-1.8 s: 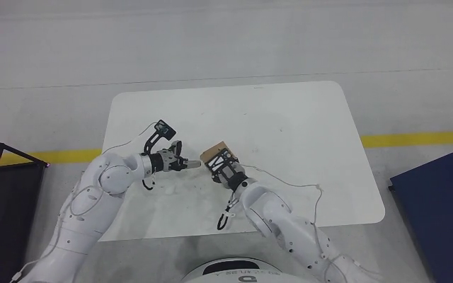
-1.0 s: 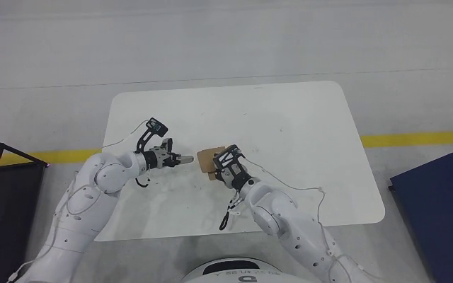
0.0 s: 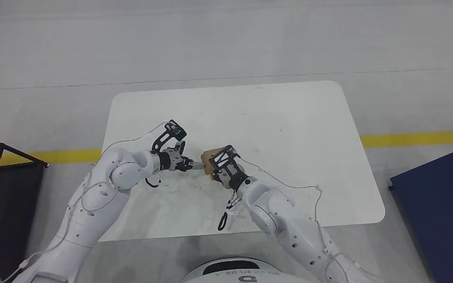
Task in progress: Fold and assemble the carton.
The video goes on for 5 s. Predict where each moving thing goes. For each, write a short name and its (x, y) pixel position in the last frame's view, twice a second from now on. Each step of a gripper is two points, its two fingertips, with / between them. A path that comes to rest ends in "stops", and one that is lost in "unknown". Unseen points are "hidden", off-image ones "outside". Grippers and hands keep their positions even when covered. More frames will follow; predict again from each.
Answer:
robot's left gripper: (183, 145)/(205, 167) (185, 145)/(207, 167) (188, 143)/(210, 166) (190, 143)/(211, 166) (190, 143)/(211, 167) (190, 141)/(211, 165) (190, 136)/(211, 161) (188, 136)/(209, 161) (190, 133)/(211, 158) stops
robot's right gripper: (210, 158)/(210, 158) (216, 148)/(216, 148) (234, 151)/(245, 148) (228, 155)/(237, 152) (226, 155)/(235, 152) (224, 154)/(235, 151) (221, 153)/(235, 149) (215, 156)/(246, 148) (221, 150)/(246, 147) (223, 150)/(239, 149) (223, 153)/(237, 150)

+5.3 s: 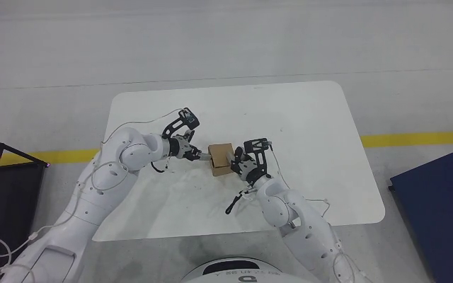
brown cardboard carton: (222, 159) (222, 160) (222, 160) (222, 160) (222, 161) (222, 160) (221, 160) (223, 166) (225, 172) (226, 175) (230, 160)
robot's left gripper: (191, 134)/(212, 159) (184, 131)/(206, 156) (199, 136)/(218, 165) (201, 129)/(221, 157) (180, 117)/(205, 142) (193, 124)/(214, 149) (193, 131)/(214, 155) (191, 138)/(210, 165) (181, 139)/(202, 165) (175, 140)/(197, 166) (170, 140)/(192, 166)
robot's right gripper: (226, 153)/(235, 151) (226, 153)/(236, 151) (226, 155)/(236, 152) (231, 149)/(241, 147) (221, 171)/(221, 171) (227, 170)/(228, 169) (238, 167)/(239, 167) (254, 168)/(255, 168) (241, 170)/(242, 170) (224, 192)/(224, 192) (221, 180)/(222, 180)

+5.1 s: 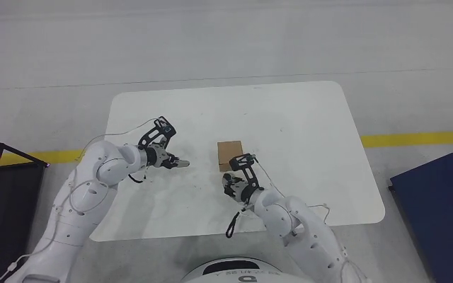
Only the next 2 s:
robot's left gripper: (167, 140)/(190, 166) (158, 141)/(180, 167) stops
robot's right gripper: (221, 179)/(221, 179) (245, 161)/(254, 159) (232, 169)/(270, 161) stops

